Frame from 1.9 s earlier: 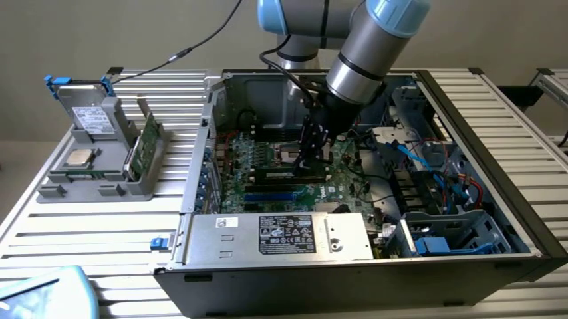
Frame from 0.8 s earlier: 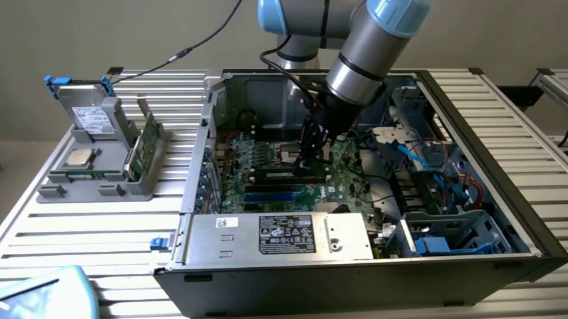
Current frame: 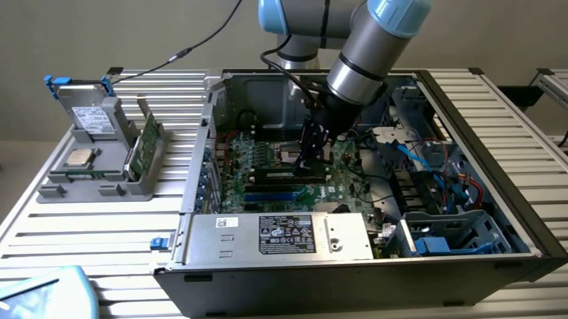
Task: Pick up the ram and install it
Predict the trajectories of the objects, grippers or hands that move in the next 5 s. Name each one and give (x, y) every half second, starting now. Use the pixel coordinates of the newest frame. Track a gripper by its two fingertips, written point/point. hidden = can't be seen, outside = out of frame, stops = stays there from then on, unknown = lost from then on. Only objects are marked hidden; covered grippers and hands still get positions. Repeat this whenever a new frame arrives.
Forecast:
gripper: (297, 170)/(298, 172) (297, 170)/(298, 172) (297, 169)/(298, 173) (297, 167)/(299, 175) (297, 165)/(299, 173) (296, 162)/(298, 171) stops

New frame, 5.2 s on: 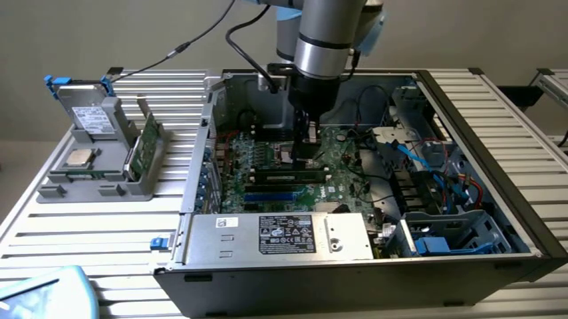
gripper: (296, 158)/(298, 166) (291, 157)/(293, 165) (296, 157)/(297, 165) (299, 157)/(300, 165) (299, 157)/(300, 165) (299, 157)/(300, 165) (299, 159)/(300, 163) (300, 161)/(300, 162) (300, 161)/(300, 161) (302, 163)/(302, 163) (307, 166)/(307, 166)

